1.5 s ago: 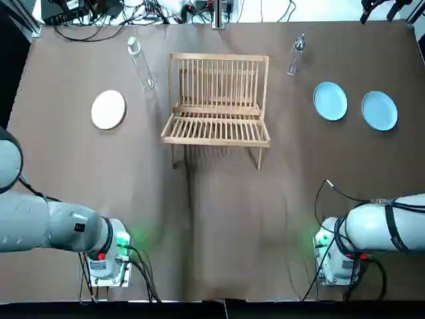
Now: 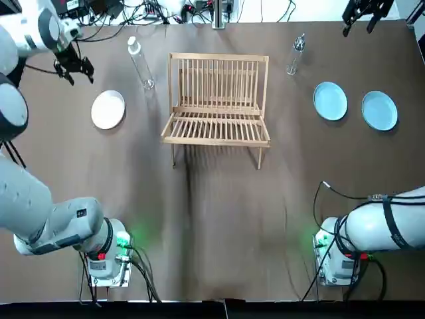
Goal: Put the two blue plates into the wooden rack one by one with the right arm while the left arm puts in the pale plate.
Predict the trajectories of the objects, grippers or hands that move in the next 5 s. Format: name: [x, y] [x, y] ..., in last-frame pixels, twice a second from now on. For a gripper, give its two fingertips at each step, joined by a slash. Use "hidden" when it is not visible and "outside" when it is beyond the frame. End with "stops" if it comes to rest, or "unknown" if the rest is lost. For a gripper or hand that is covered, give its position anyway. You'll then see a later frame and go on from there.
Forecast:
pale pink plate: [108, 110] [108, 109] [107, 109] [106, 110] [97, 108] [109, 104] [143, 97] [169, 99] [181, 104] [185, 109] [186, 114]
left gripper: [73, 84]/[92, 82] [80, 97]/[93, 95] [87, 110]/[94, 108] [89, 113]/[92, 112] [78, 108]/[81, 107] [87, 103]/[90, 102] [118, 98]/[121, 96] [144, 101]/[147, 99] [158, 106]/[160, 103] [142, 93]/[149, 90] [115, 73]/[131, 71]
right gripper: [345, 37]/[369, 33] [341, 46]/[363, 43] [336, 55]/[357, 53] [333, 60]/[353, 59] [337, 68]/[355, 66] [340, 79]/[357, 77] [339, 92]/[355, 91] [341, 103]/[349, 104] [343, 105]/[346, 105] [342, 102]/[345, 102] [341, 98]/[343, 98]

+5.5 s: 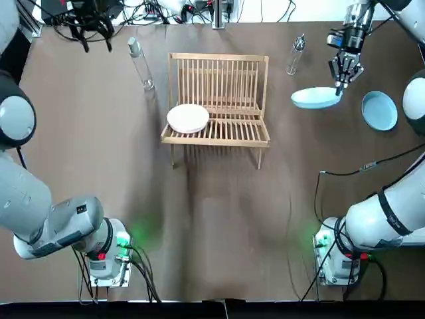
blue plate: [317, 98] [284, 97] [254, 98] [248, 112] [244, 120] stops
left gripper: [87, 52]/[110, 51] [75, 29]/[100, 28] [62, 15]/[89, 13] [64, 19]/[91, 17] [65, 22]/[92, 20] [66, 23]/[92, 21] [67, 24]/[93, 22] [71, 30]/[96, 29] [72, 32]/[97, 30] stops
right gripper: [337, 94]/[339, 95] [306, 97]/[308, 98] [274, 100]/[276, 101] [268, 109]/[271, 111] [275, 108]/[280, 109] [303, 91]/[309, 92] [331, 73]/[339, 75] [363, 73]/[373, 73] [381, 87]/[391, 85] [390, 104]/[398, 102] [390, 106]/[396, 105]

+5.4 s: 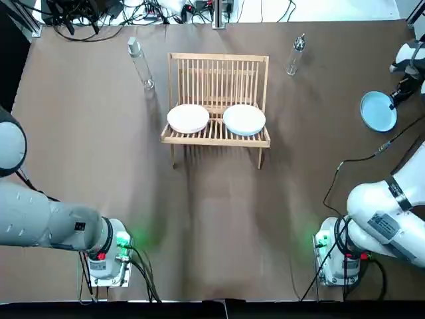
blue plate: [379, 111] [369, 107] [366, 102] [362, 96] [349, 88] [324, 81] [295, 84] [271, 100] [255, 114] [249, 119] [248, 118]
right gripper: [390, 108]/[394, 108] [381, 102]/[384, 102] [379, 96]/[382, 96] [377, 89]/[380, 90] [366, 84]/[369, 84] [344, 79]/[347, 80] [318, 82]/[320, 83] [293, 98]/[295, 100] [276, 112]/[278, 114] [270, 118]/[272, 119] [269, 118]/[272, 119]

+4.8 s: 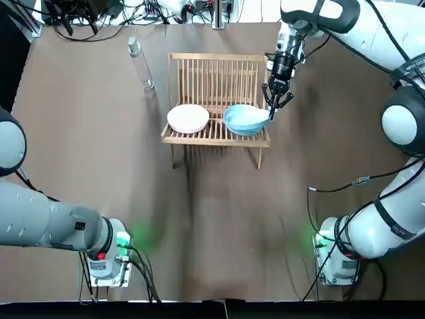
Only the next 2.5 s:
right gripper: [270, 118]/[272, 120] [268, 118]/[270, 119] [267, 119]/[270, 120] [268, 116]/[274, 117] [307, 83]/[312, 85] [335, 49]/[343, 52]

